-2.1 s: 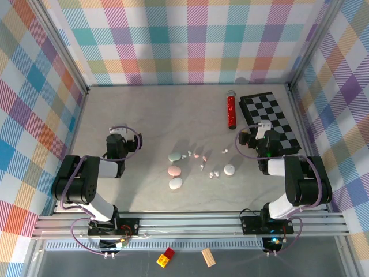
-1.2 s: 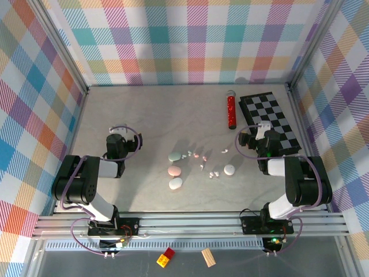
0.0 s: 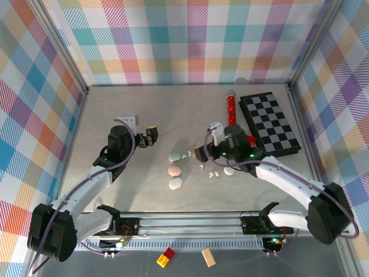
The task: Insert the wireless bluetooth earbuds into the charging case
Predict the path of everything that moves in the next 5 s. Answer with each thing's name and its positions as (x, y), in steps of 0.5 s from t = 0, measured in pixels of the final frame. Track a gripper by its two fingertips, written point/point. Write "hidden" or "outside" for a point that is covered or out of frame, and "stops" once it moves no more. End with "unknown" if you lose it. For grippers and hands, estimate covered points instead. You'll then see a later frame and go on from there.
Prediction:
pink charging case: (174, 171) hidden hidden hidden hidden (187, 145) (191, 140) (190, 141) (189, 142) stops
robot's left gripper: (134, 127)/(154, 128) (126, 131)/(145, 129) (125, 133)/(144, 131) (125, 134)/(144, 132) (123, 132)/(142, 131) (139, 117)/(155, 126) (170, 135)/(175, 154) (184, 138)/(185, 154) (188, 142)/(188, 153) (188, 143)/(188, 152) (188, 145)/(188, 151)
robot's right gripper: (195, 149)/(211, 140) (172, 173)/(182, 163) (173, 176)/(180, 167) (175, 175)/(180, 167) (179, 168)/(182, 163) (189, 149)/(193, 144) (192, 143)/(195, 138) (192, 148)/(194, 142) stops

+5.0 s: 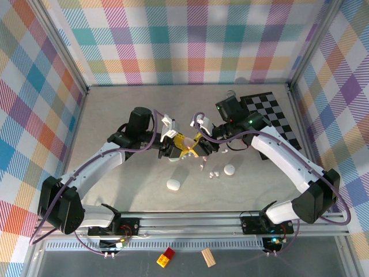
pink charging case: (189, 143) (189, 141) (190, 141) (191, 139) (191, 136) (190, 132) (184, 128) (178, 124) (174, 121) (171, 119) (170, 117)
robot's left gripper: (188, 145)/(188, 151) (189, 142)/(189, 148) (188, 143)/(188, 149) (188, 143)/(189, 148) (189, 137)/(189, 143) (188, 137)/(189, 143) (181, 131)/(183, 137) (178, 126)/(180, 132) (172, 124)/(174, 129) (170, 122)/(172, 127) (169, 121)/(171, 126)
robot's right gripper: (192, 150)/(194, 143) (192, 148)/(195, 139) (196, 141)/(201, 131) (199, 139)/(206, 125) (202, 135)/(211, 122) (201, 131)/(210, 119) (214, 129)/(225, 122) (207, 143)/(218, 147) (198, 147)/(208, 150) (196, 153)/(205, 155) (196, 162)/(205, 164)

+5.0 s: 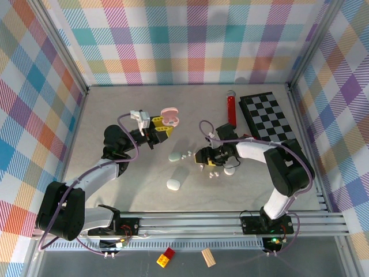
pink charging case: (170, 117) (170, 117) (162, 113) (152, 109) (147, 107) (145, 107) (145, 107) (149, 108) (157, 112) (166, 116) (184, 123)
white stemmed earbud: (202, 167) (202, 167) hidden (194, 168) stops
robot's left gripper: (169, 121)/(171, 126) (169, 121)/(171, 126) (162, 117)/(165, 122) (152, 113)/(155, 118) (147, 112)/(151, 116) (144, 111)/(149, 115) (144, 111)/(149, 115) (144, 111)/(149, 115) (146, 112)/(151, 116) (165, 120)/(168, 125) (183, 126)/(185, 131)
robot's right gripper: (196, 162)/(205, 164) (195, 163)/(205, 164) (187, 168)/(197, 168) (196, 160)/(205, 158) (199, 161)/(207, 157) (199, 162)/(206, 159) (199, 162)/(205, 159) (201, 161)/(204, 160) (203, 158)/(206, 157) (208, 147)/(211, 146) (206, 136)/(209, 135)

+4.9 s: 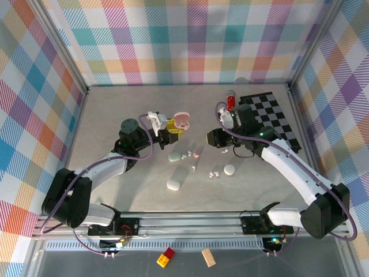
pink charging case: (182, 121) (194, 129) (196, 130) (196, 130) (196, 130) (196, 128) (194, 123) (181, 117) (180, 117) stops
first pink earbud: hidden (201, 133) (198, 134) (198, 135) (198, 135) (198, 133) (197, 126) (185, 120) (184, 120) stops
robot's left gripper: (180, 125)/(183, 130) (192, 132)/(193, 138) (194, 133)/(196, 139) (194, 134)/(196, 140) (195, 133)/(196, 139) (195, 133)/(196, 138) (191, 126)/(193, 132) (179, 120)/(182, 125) (178, 119)/(180, 124) stops
robot's right gripper: (207, 138)/(210, 138) (203, 131)/(205, 130) (201, 131)/(203, 131) (200, 132)/(202, 131) (199, 132)/(202, 131) (200, 131)/(205, 130) (212, 144)/(217, 140) (206, 156)/(212, 158) (196, 158)/(201, 162) (194, 154)/(198, 158) (194, 152)/(199, 156)

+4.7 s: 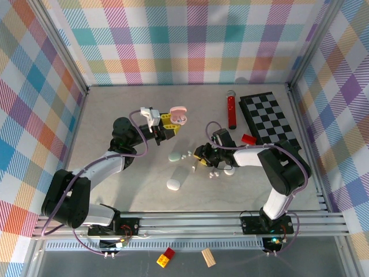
pink charging case: (178, 116) (178, 116) (178, 117) (178, 117) (178, 117) (178, 117) (178, 117) (178, 119) (182, 122) (186, 124) (187, 122)
first pink earbud: (182, 119) (182, 119) (182, 119) (182, 120) (182, 120) (182, 120) (182, 120) (182, 121) (186, 124) (190, 126) (190, 125)
second pink earbud: hidden hidden (194, 155) (192, 155) (192, 155) (194, 154) (198, 151) (204, 143) (202, 135) (195, 124) (188, 123)
robot's left gripper: (177, 119)/(179, 124) (177, 119)/(179, 125) (176, 119)/(179, 125) (176, 119)/(179, 125) (176, 120)/(179, 126) (176, 120)/(179, 126) (176, 120)/(179, 126) (176, 122)/(179, 128) (181, 124)/(184, 130) (185, 125)/(187, 131) (186, 124)/(188, 130)
robot's right gripper: (195, 155)/(199, 159) (195, 150)/(199, 154) (193, 149)/(197, 153) (192, 154)/(197, 157) (192, 153)/(196, 156) (193, 154)/(195, 155) (199, 150)/(201, 151) (205, 141)/(208, 142) (202, 134)/(205, 135) (194, 123)/(197, 123) (189, 121)/(192, 121)

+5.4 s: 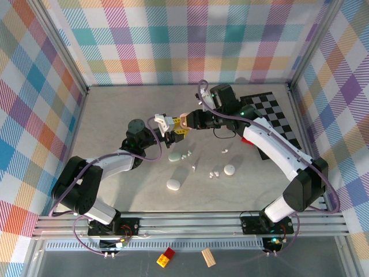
pink charging case: (187, 122) (187, 122) (187, 121) (187, 120) (186, 120) (187, 120) (187, 119) (186, 117) (186, 117) (192, 121) (199, 126)
robot's left gripper: (186, 123)/(188, 129) (186, 123)/(188, 129) (186, 123)/(188, 129) (186, 123)/(188, 129) (186, 122)/(188, 128) (185, 121)/(188, 127) (185, 119)/(188, 125) (186, 117)/(188, 122) (186, 117)/(188, 122) (182, 116)/(190, 134) (174, 130)/(184, 147)
robot's right gripper: (186, 122)/(189, 122) (184, 122)/(188, 122) (185, 123)/(190, 122) (191, 113)/(202, 113) (186, 107)/(198, 109) (187, 113)/(199, 115) (192, 113)/(200, 119) (185, 113)/(188, 119) (184, 115)/(185, 118) (195, 119)/(197, 121) (195, 126)/(198, 128)

